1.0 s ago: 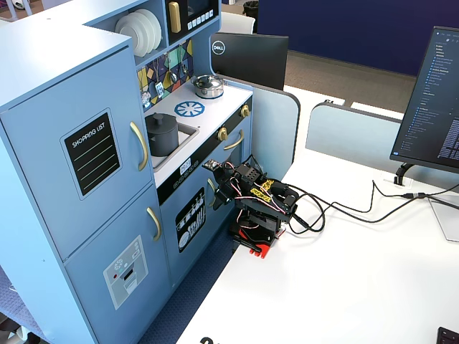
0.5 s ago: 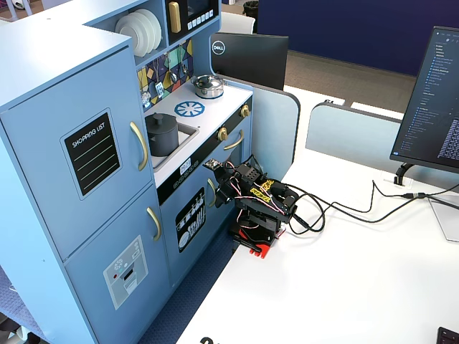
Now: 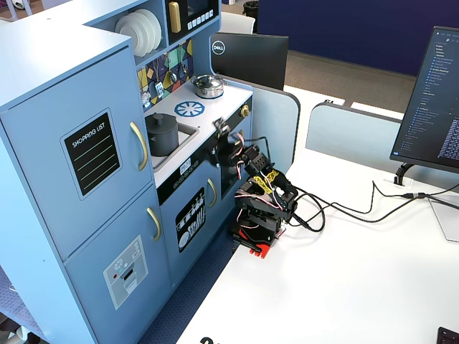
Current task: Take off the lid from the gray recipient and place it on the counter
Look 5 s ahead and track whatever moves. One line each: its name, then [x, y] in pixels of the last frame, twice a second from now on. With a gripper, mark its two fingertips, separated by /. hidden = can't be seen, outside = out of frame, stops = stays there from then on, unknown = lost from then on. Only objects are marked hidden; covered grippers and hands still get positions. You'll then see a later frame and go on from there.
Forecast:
gray pot lid: [161, 123] [161, 123] [161, 123] [161, 123] [167, 109] [179, 98] [200, 109] [200, 115] stops
black robot gripper: [212, 166]/[208, 158] [174, 125]/[186, 116] [158, 125]/[170, 115] [151, 127]/[157, 117] [160, 111]/[164, 103] [176, 96]/[178, 92] [196, 108]/[200, 105] [196, 114]/[201, 111] [196, 122]/[205, 118] [199, 138]/[205, 133] [210, 203]/[210, 200]

